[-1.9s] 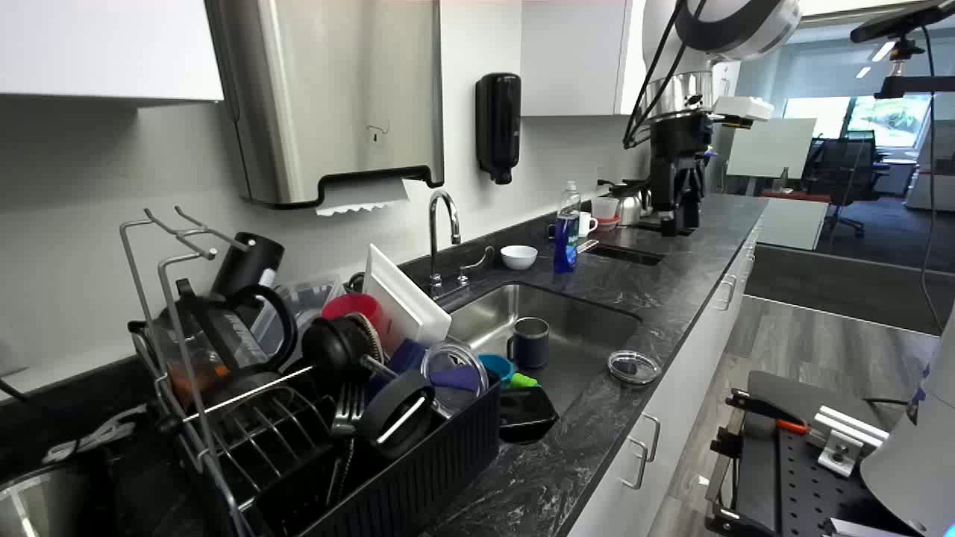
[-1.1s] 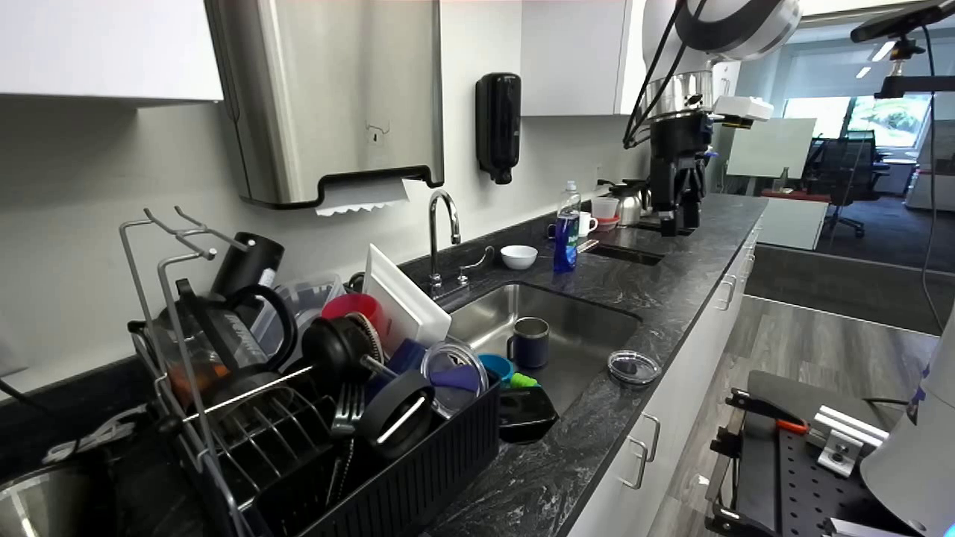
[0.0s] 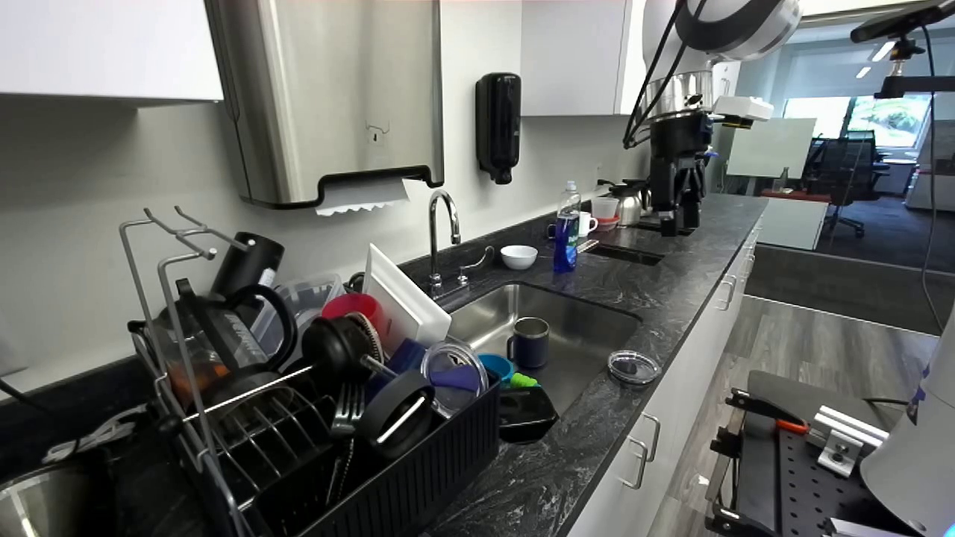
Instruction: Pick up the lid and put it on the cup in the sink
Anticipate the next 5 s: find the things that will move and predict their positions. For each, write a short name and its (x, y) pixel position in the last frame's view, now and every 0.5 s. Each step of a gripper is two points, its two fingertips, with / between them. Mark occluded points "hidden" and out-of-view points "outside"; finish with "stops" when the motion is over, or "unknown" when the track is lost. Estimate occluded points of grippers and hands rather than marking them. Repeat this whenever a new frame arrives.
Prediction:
gripper: (689, 226)/(670, 234) (689, 226)/(670, 234) (689, 226)/(670, 234) (689, 226)/(670, 234) (689, 226)/(670, 234) (689, 226)/(670, 234) (689, 226)/(670, 234) (689, 226)/(670, 234) (674, 229)/(656, 238) (648, 266)/(633, 279) (643, 292)/(633, 304)

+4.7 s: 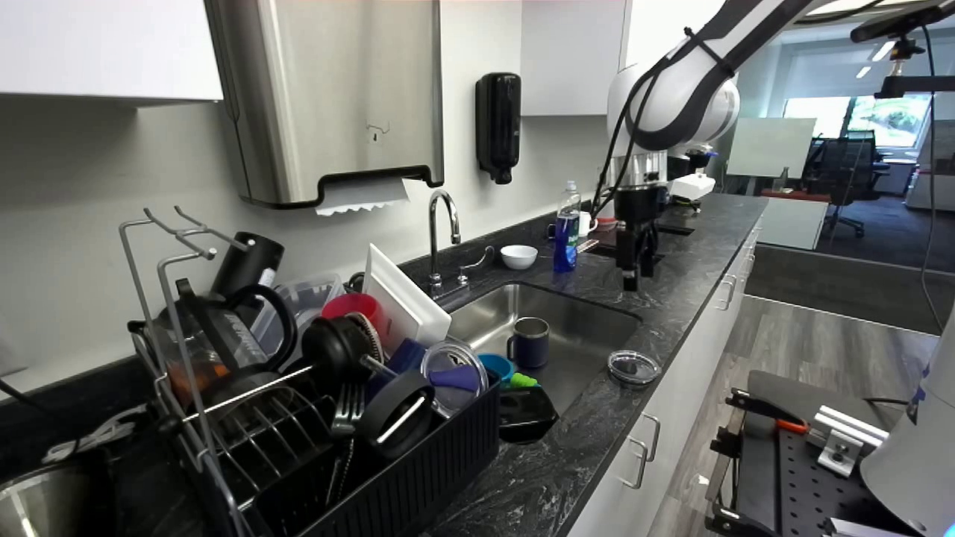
gripper: (645, 276)/(631, 289) (641, 297)/(633, 309) (640, 312)/(633, 324) (641, 321)/(634, 333) (641, 323)/(634, 335) (629, 347)/(629, 363) (622, 337)/(627, 354) (616, 334)/(629, 349) (618, 337)/(636, 346) (615, 343)/(633, 351) (611, 350)/(628, 357)

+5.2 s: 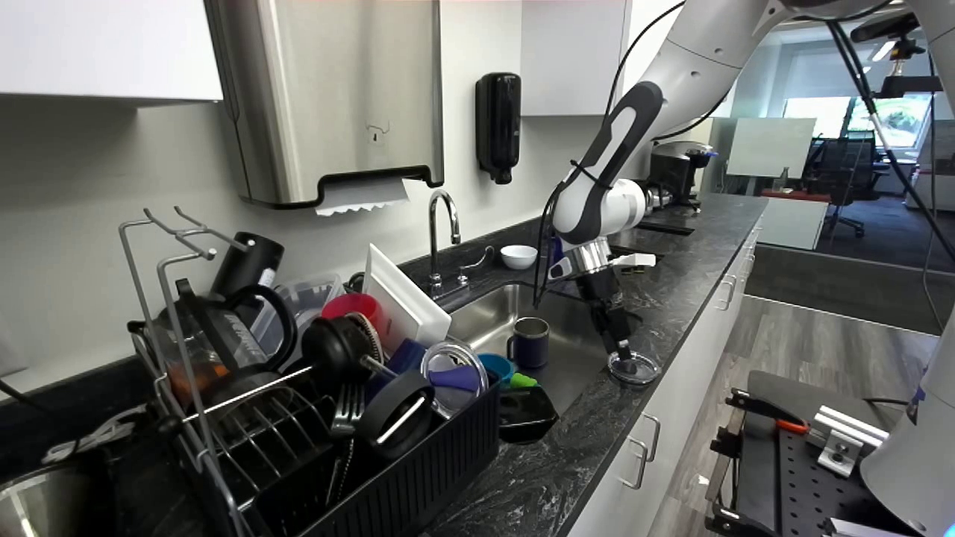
clear plastic lid: (633, 367) (629, 367) (627, 363) (615, 347) (588, 331) (558, 322) (539, 319) (530, 322) (528, 324) (532, 318) (533, 316)
gripper: (612, 352)/(626, 358) (615, 355)/(620, 357) (619, 356)/(621, 356) (616, 338)/(616, 338) (592, 325)/(591, 325) (574, 320)/(571, 319) (557, 318)/(553, 318) (548, 320)/(545, 320) (546, 324)/(543, 323) (552, 318)/(549, 317) (555, 314)/(552, 313)

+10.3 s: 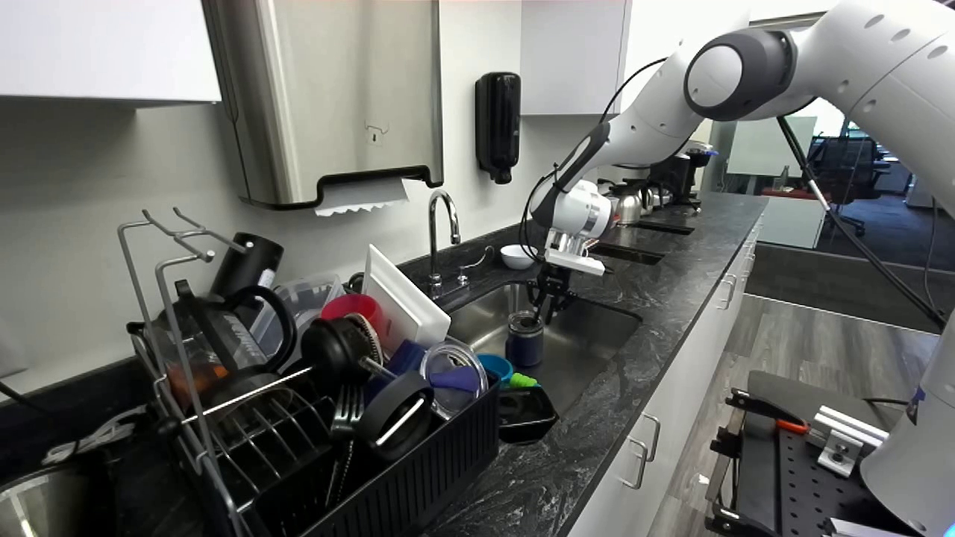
gripper: (547, 324)/(537, 322) (561, 323)/(534, 319) (574, 312)/(542, 312) (564, 290)/(536, 294) (536, 297)/(523, 300) (529, 306)/(529, 306) (529, 310)/(529, 310) (528, 313)/(528, 313) (526, 317)/(526, 317) stops

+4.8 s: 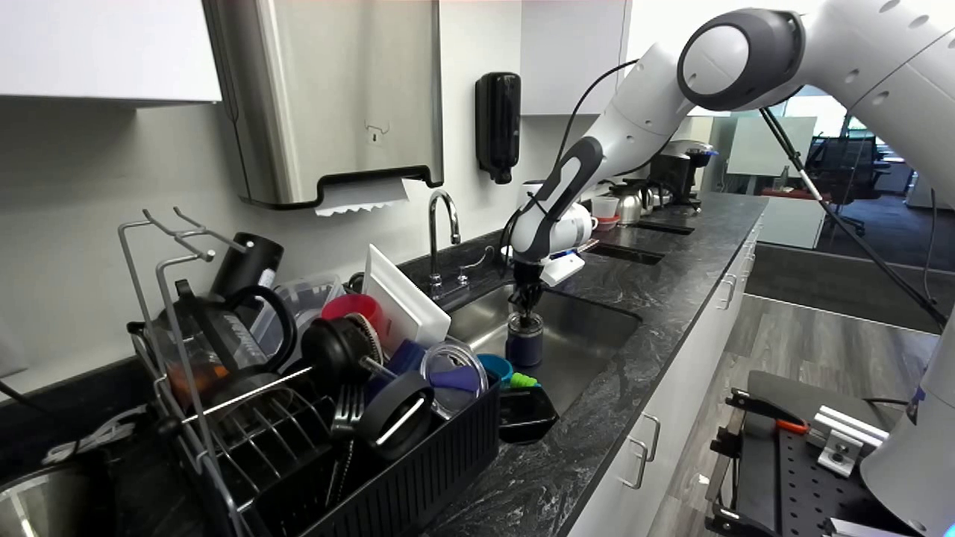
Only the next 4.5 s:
gripper: (525, 322)/(525, 322) (524, 322)/(524, 322) (524, 322)/(524, 322) (524, 322)/(524, 322) (535, 319)/(534, 319) (544, 310)/(543, 310) (554, 297)/(554, 298) (568, 283)/(567, 283) (587, 277)/(573, 283) (605, 280)/(580, 291)

